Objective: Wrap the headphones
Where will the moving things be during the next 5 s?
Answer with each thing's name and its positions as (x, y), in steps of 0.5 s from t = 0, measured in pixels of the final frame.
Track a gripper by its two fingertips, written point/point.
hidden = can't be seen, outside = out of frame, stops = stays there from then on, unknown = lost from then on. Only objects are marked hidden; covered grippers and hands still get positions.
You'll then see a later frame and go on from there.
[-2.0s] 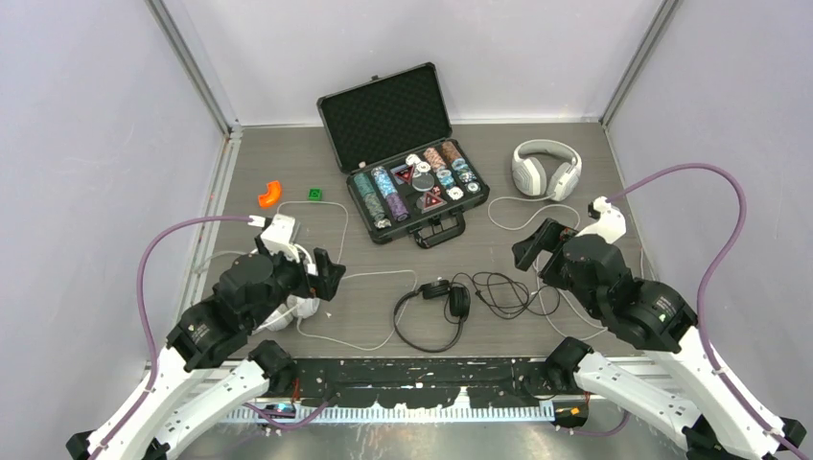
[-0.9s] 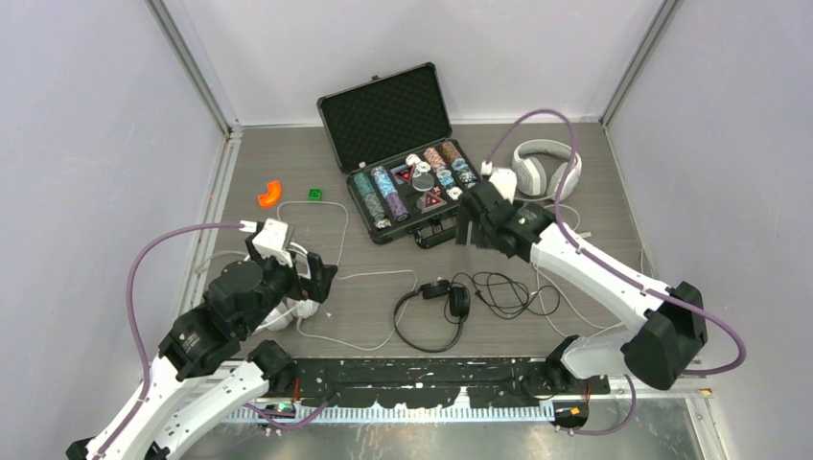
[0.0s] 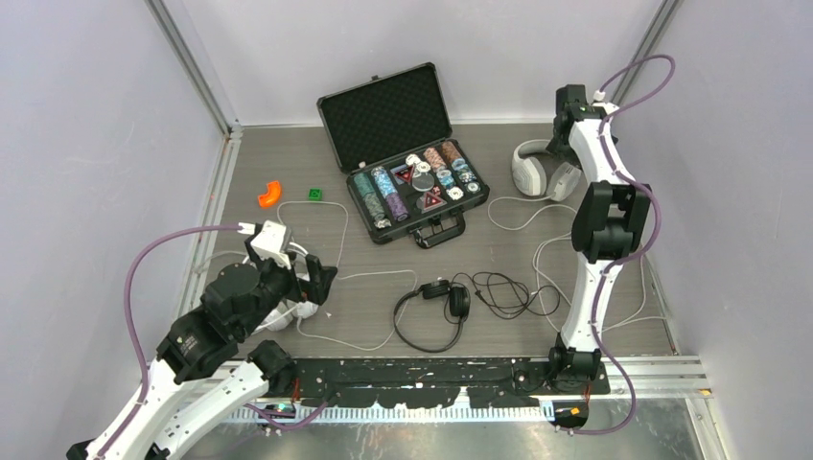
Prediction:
large white headphones with cable: (546, 170) (546, 170) (543, 168) (529, 144) (474, 168) (438, 211) (425, 220) (423, 221) (421, 221) (413, 221) (396, 204)
robot's left gripper: (299, 254)/(337, 266) (301, 254)/(338, 267) (301, 255)/(339, 267) (322, 255)/(357, 265) (354, 195)/(391, 205) (387, 183)/(420, 196) (395, 182)/(412, 190) (393, 182)/(405, 190) (390, 180)/(402, 188) (390, 190)/(391, 191) (342, 169)/(344, 170)
robot's right gripper: (562, 159)/(589, 174) (557, 171)/(578, 182) (562, 171)/(574, 176) (556, 144)/(570, 147) (511, 168)/(527, 168) (475, 211)/(490, 211) (464, 218)/(478, 217) (461, 218)/(475, 217) (459, 217)/(474, 217) (448, 214)/(474, 212) (456, 236)/(480, 221)

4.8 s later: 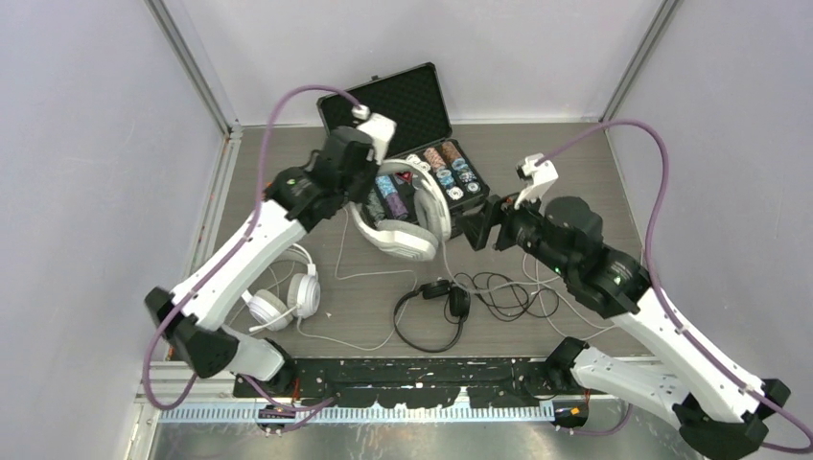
large white headphones with cable: (401, 213) (388, 186) (397, 181) (399, 155) (402, 164) (409, 207) (404, 255) (385, 272) (373, 267) (370, 255) (368, 233)
robot's left gripper: (364, 180)/(366, 181) (341, 163)/(343, 163) (352, 161)/(354, 161) (351, 141)/(353, 141) (358, 145)/(359, 145) (402, 194)/(402, 194) (400, 232)/(401, 232) (365, 229)/(367, 230) (353, 216)/(354, 217) (343, 208)/(345, 210) (328, 197)/(330, 198)
robot's right gripper: (458, 221)/(485, 211) (449, 248)/(468, 223) (440, 254)/(453, 232) (443, 249)/(447, 242) (434, 237)/(434, 237) (419, 211)/(419, 211) (426, 207)/(426, 207) (440, 223)/(440, 223) (438, 237)/(438, 237) (431, 237)/(431, 237) (404, 226)/(404, 225)

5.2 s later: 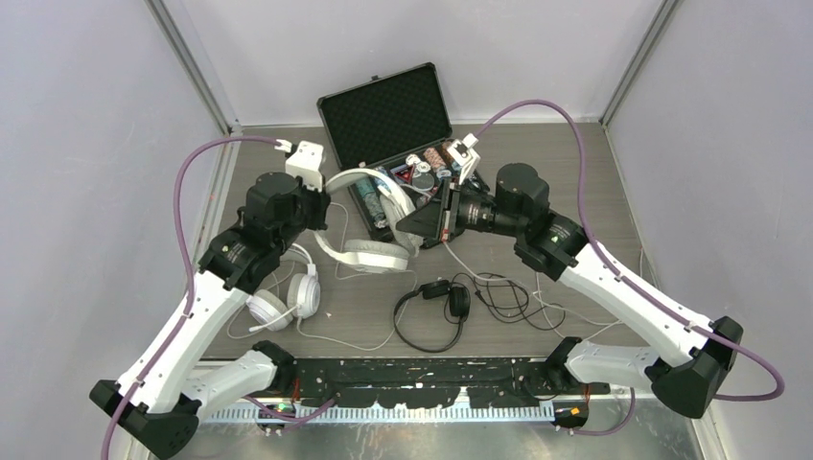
large white headphones with cable: (367, 225) (364, 209) (367, 190) (374, 174) (376, 170) (378, 169) (382, 168) (385, 165) (383, 155) (385, 161) (404, 190)
robot's left gripper: (325, 195)/(327, 196) (325, 192)/(327, 192) (322, 187)/(324, 186) (327, 183)/(329, 182) (330, 180)/(331, 179) (333, 182)/(335, 181) (336, 183)/(337, 182) (340, 181)/(342, 180) (338, 174)/(340, 172) (340, 178)/(342, 177) (363, 188)/(365, 187)
robot's right gripper: (397, 227)/(398, 226) (368, 223)/(371, 223) (356, 231)/(359, 229) (358, 244)/(359, 242) (357, 236)/(358, 236) (353, 239)/(353, 238) (355, 239)/(356, 239) (379, 263)/(384, 258) (401, 269)/(404, 265) (422, 260)/(425, 257) (436, 246)/(436, 246)

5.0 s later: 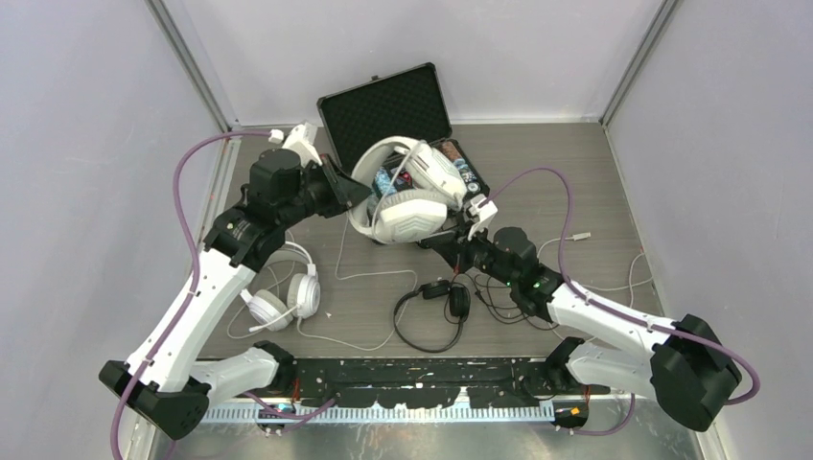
large white headphones with cable: (406, 193) (402, 242) (389, 249) (376, 255) (371, 256) (373, 245) (374, 233) (375, 217) (376, 201) (379, 191) (382, 183)
robot's left gripper: (366, 190)/(368, 189) (372, 205)/(374, 206) (363, 207)/(364, 209) (361, 204)/(362, 206) (356, 203)/(357, 205) (341, 195)/(343, 197) (339, 195)/(341, 196) (334, 201)/(336, 202) stops
robot's right gripper: (436, 245)/(436, 245) (432, 244)/(432, 244) (431, 261)/(431, 261) (434, 270)/(434, 270) (427, 263)/(428, 263) (413, 245)/(414, 245) (402, 220)/(403, 220) (382, 227)/(383, 227) (366, 244)/(368, 244) (369, 249)/(372, 248) (380, 262)/(383, 260)

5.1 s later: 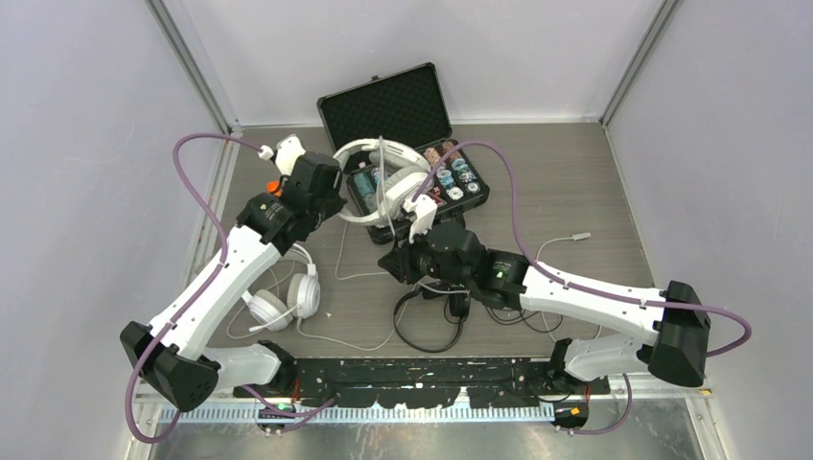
large white headphones with cable: (382, 182) (382, 175) (384, 175) (385, 175) (386, 173) (387, 172) (394, 182) (407, 200) (412, 226) (398, 246) (379, 264)
robot's left gripper: (333, 197)/(335, 196) (335, 193)/(337, 192) (336, 192)/(337, 191) (337, 194)/(339, 192) (337, 193)/(338, 191) (335, 186)/(337, 185) (344, 191)/(345, 190) (367, 205)/(368, 204) (378, 216)/(380, 216) (370, 218)/(371, 219) (369, 212)/(370, 214)
robot's right gripper: (380, 263)/(383, 261) (378, 262)/(378, 262) (367, 266)/(367, 266) (363, 268)/(363, 268) (381, 280)/(383, 278) (405, 290)/(408, 287) (432, 261)/(433, 260) (423, 255)/(425, 254) (429, 252)/(431, 251) (437, 253)/(438, 252) (431, 274)/(432, 273)

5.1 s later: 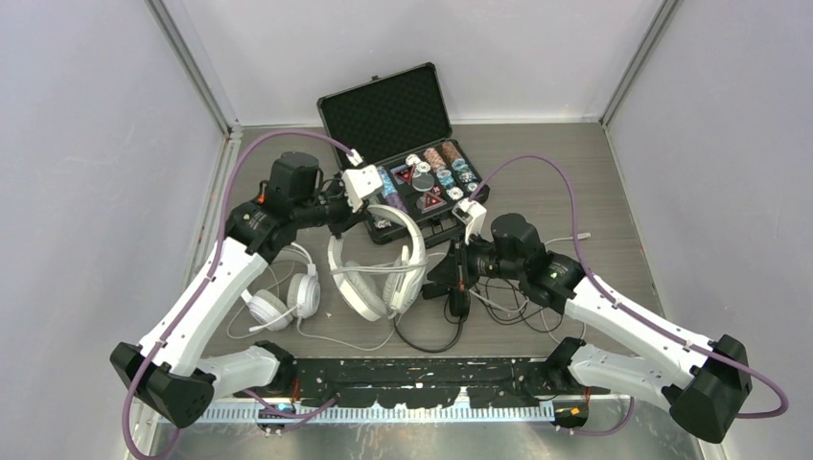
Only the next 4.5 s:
large white headphones with cable: (377, 266) (376, 263) (375, 261) (375, 258) (371, 252) (377, 242) (382, 218) (386, 198) (393, 190) (398, 184)
robot's left gripper: (369, 211)/(370, 213) (365, 206)/(366, 209) (363, 205)/(364, 207) (359, 202)/(360, 204) (347, 202)/(348, 204) (343, 204)/(345, 205) (338, 199)/(340, 199) (344, 200)/(346, 199) (349, 198)/(351, 197) (351, 196)/(353, 195)
robot's right gripper: (430, 275)/(430, 275) (424, 282)/(425, 282) (420, 286)/(421, 286) (412, 277)/(413, 277) (405, 266)/(406, 266) (394, 242)/(395, 242) (381, 235)/(383, 235) (370, 251)/(373, 250) (383, 264)/(388, 262) (386, 261)/(391, 260)

